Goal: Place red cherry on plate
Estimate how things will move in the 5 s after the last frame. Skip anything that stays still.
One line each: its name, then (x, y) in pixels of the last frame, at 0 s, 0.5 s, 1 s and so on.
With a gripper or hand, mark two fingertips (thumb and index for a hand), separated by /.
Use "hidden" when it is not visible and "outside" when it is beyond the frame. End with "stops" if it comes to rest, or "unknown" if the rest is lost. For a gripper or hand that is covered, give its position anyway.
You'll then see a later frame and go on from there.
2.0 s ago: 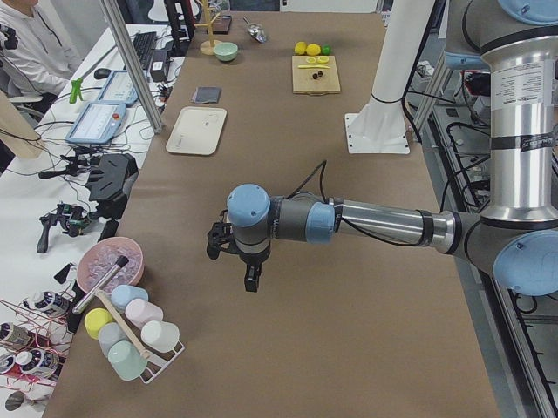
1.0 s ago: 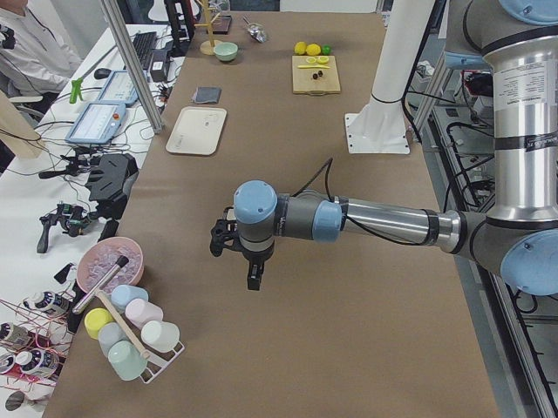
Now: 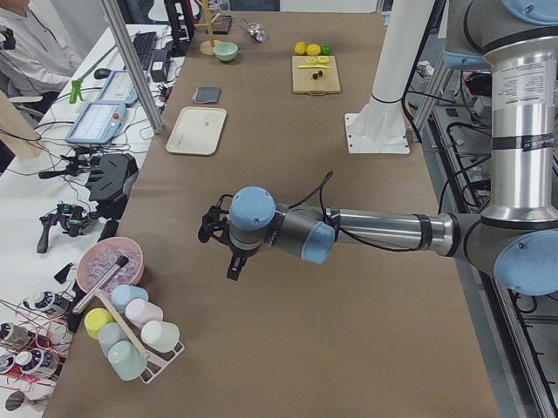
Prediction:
round cream plate: hidden (254, 219) (254, 219) (254, 219) (256, 216) (257, 191) (257, 155) (269, 135) (276, 126) stops
robot's left gripper: (235, 272)/(247, 243) (239, 271)/(250, 244) (244, 258)/(251, 236) (248, 250)/(253, 233) (252, 242)/(252, 240) (250, 225)/(250, 224) (255, 180)/(255, 179) (270, 147)/(270, 147) (277, 143)/(277, 142) (272, 144)/(272, 131) (254, 152)/(255, 133)
robot's right gripper: outside (270, 21)/(268, 13) (270, 38)/(268, 31) (270, 39)/(269, 32) (270, 39)/(269, 32) (270, 39)/(269, 32) (270, 39)/(269, 32) (270, 39)/(269, 32) (270, 39)/(269, 32) (272, 41)/(271, 34) (279, 52)/(279, 45)

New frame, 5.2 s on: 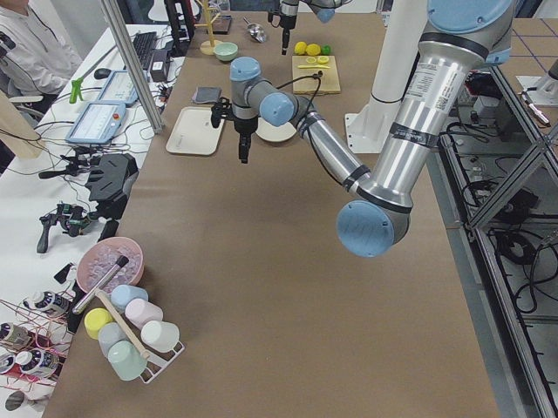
pair of dark red cherries: (317, 75) (317, 75) (317, 75) (317, 75) (317, 75) (317, 75) (317, 75) (317, 75) (316, 74) (315, 73) (304, 76)
robot's left gripper: (245, 164)/(248, 145) (208, 239)/(222, 216) (205, 289)/(222, 261) (209, 299)/(226, 271) (212, 302)/(229, 273) (213, 301)/(230, 272) (214, 301)/(231, 272) (214, 302)/(231, 273) (214, 301)/(231, 272) (215, 300)/(231, 271) (220, 298)/(236, 269)
robot's right gripper: (283, 57)/(283, 50) (296, 66)/(296, 59) (309, 73)/(308, 64) (317, 79)/(313, 69) (315, 81)/(309, 71) (314, 81)/(309, 73) (314, 81)/(309, 73) (314, 81)/(310, 75) (313, 80)/(312, 78) (310, 77)/(309, 75) (299, 79)/(298, 77)

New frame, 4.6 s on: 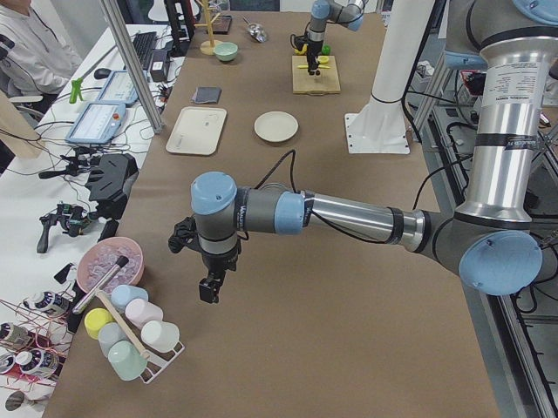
pair of dark red cherries: (315, 73) (301, 78) (293, 92) (285, 106) (279, 118) (281, 122) (282, 126) stops
human hand on the left: outside (74, 49)/(80, 53) (76, 54)/(82, 56) (77, 59)/(83, 59) (78, 63)/(84, 61) outside outside outside outside (91, 121)/(102, 131) (89, 120)/(99, 129)
robot's left gripper: (215, 299)/(232, 271) (221, 298)/(237, 269) (221, 298)/(237, 269) (221, 298)/(236, 268) (220, 298)/(236, 268) (221, 299)/(236, 269) (226, 304)/(240, 274) (241, 311)/(252, 280) (245, 303)/(251, 271) stops
robot's right gripper: (309, 77)/(308, 74) (296, 80)/(295, 78) (282, 92)/(282, 90) (274, 108)/(274, 106) (273, 120)/(274, 117) (275, 123)/(277, 118) (266, 116)/(268, 104) (262, 82)/(261, 72) (266, 40)/(262, 31) (276, 9)/outside (285, 4)/outside

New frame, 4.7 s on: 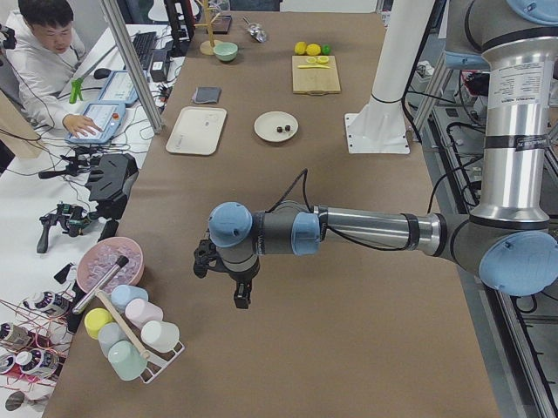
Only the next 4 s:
human hand on the left: (91, 121)/(102, 131) (87, 120)/(96, 128) (82, 118)/(90, 126) (80, 106)/(86, 114) (79, 90)/(82, 98) (78, 89)/(81, 96) (78, 110)/(84, 115) (77, 118)/(83, 122) (75, 119)/(79, 124)

